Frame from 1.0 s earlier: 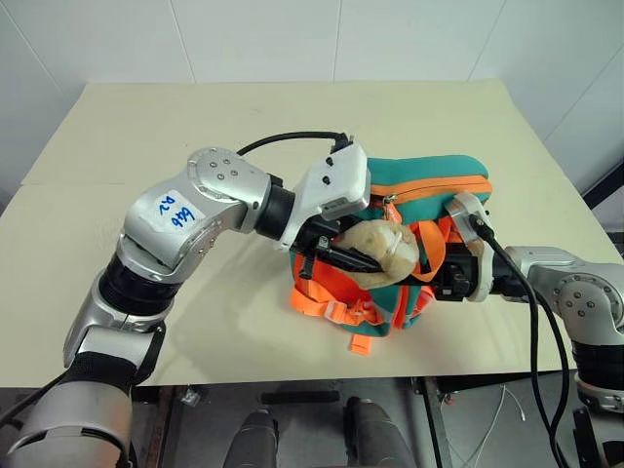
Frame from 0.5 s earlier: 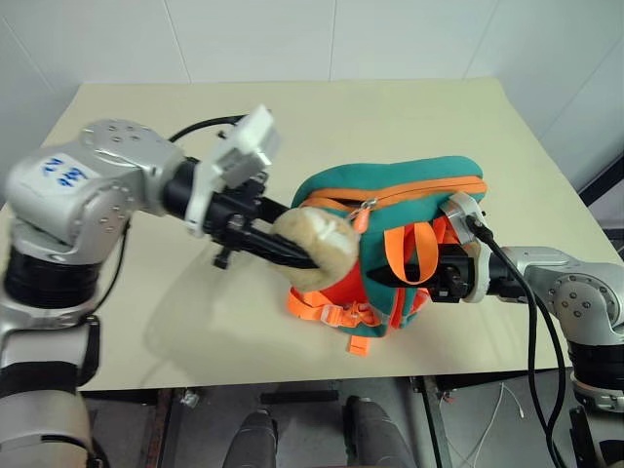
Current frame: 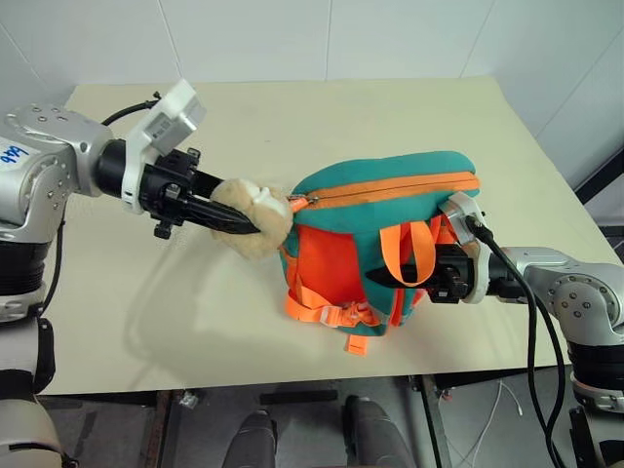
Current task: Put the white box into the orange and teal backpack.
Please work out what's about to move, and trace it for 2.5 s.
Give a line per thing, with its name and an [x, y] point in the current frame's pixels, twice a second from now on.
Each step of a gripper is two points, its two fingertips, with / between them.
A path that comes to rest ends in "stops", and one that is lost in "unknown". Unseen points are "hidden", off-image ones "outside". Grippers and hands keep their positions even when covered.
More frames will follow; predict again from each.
tan plush zipper charm: [251, 218] [217, 254] [234, 264] [250, 261] [257, 267] [260, 273]
left gripper: [261, 231]/[253, 198] [228, 262]/[222, 238] [225, 276]/[222, 244] [218, 278]/[216, 235] [215, 269]/[211, 224] [216, 265]/[210, 219]
right gripper: [365, 275]/[370, 263] [362, 276]/[367, 264] [362, 276]/[367, 265] [362, 277]/[367, 265] [373, 295]/[381, 257] [389, 301]/[399, 251]

